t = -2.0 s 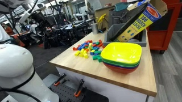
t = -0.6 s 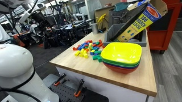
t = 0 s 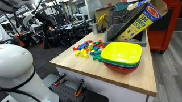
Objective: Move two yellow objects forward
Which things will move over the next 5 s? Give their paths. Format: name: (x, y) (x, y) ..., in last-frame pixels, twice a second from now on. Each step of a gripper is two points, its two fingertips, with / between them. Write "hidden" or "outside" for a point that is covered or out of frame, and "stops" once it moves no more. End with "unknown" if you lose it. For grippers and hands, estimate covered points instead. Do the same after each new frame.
yellow wooden block: (77, 53) (77, 53) (77, 53) (77, 53) (77, 53) (77, 53) (77, 53) (78, 48) (88, 37) (97, 31) (99, 32)
gripper: (58, 32)/(52, 34) (67, 33)/(62, 35) (75, 40)/(70, 40) (78, 46)/(73, 46) (79, 51)/(74, 50) (80, 52)/(75, 51) (77, 54)/(75, 54) (78, 51)/(76, 50) (89, 38)/(87, 38) (100, 31)/(98, 32) (100, 33)/(98, 33)

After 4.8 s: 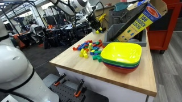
yellow wooden block: (99, 31) (100, 35) (101, 39) (103, 43) stops
gripper: (100, 32)/(98, 32) (102, 36)/(100, 36) (106, 39)/(104, 39) (106, 42)/(104, 43) (107, 42)/(104, 44) (104, 41)/(99, 44) (94, 43)/(89, 44) (87, 45)/(80, 45) (85, 48)/(77, 49) (84, 49)/(77, 50) (82, 52)/(79, 52)

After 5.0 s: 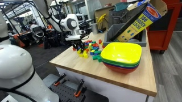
yellow wooden block: (80, 51) (81, 48) (84, 41) (89, 33) (95, 29) (102, 34) (104, 39) (104, 41) stops
gripper: (82, 52)/(79, 52) (83, 50)/(80, 51) (87, 41)/(84, 42) (91, 33)/(88, 34) (98, 29)/(96, 29) (104, 33)/(102, 34) (107, 39)/(105, 40) (106, 41)/(104, 42) (107, 38)/(102, 41) (98, 35)/(93, 37) (85, 34)/(80, 34)

